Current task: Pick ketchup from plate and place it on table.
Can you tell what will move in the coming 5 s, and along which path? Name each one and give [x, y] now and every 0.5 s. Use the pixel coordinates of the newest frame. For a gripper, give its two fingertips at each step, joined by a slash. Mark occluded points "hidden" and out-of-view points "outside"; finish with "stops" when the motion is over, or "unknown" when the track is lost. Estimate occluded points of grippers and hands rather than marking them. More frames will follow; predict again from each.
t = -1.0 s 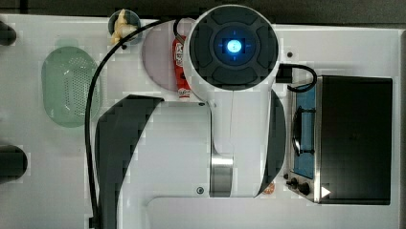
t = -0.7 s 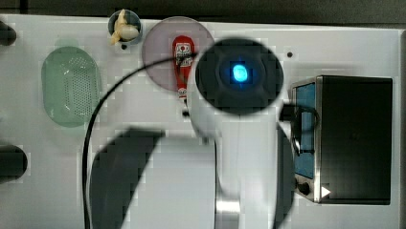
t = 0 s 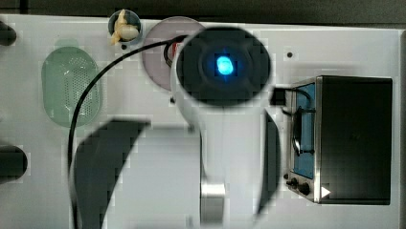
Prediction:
red ketchup bottle: [183, 65] hidden hidden hidden [183, 65] [185, 62] [187, 58] hidden hidden hidden [232, 123]
gripper: [224, 128]/[192, 97] [210, 107]/[181, 91] [205, 89]/[177, 82] [198, 72]/[171, 71] [194, 73]/[169, 72] [193, 69]/[176, 68] [193, 64]/[175, 63] [203, 63]/[181, 59] [232, 64]/[206, 56] [248, 113]/[225, 103] [241, 139]/[221, 129]

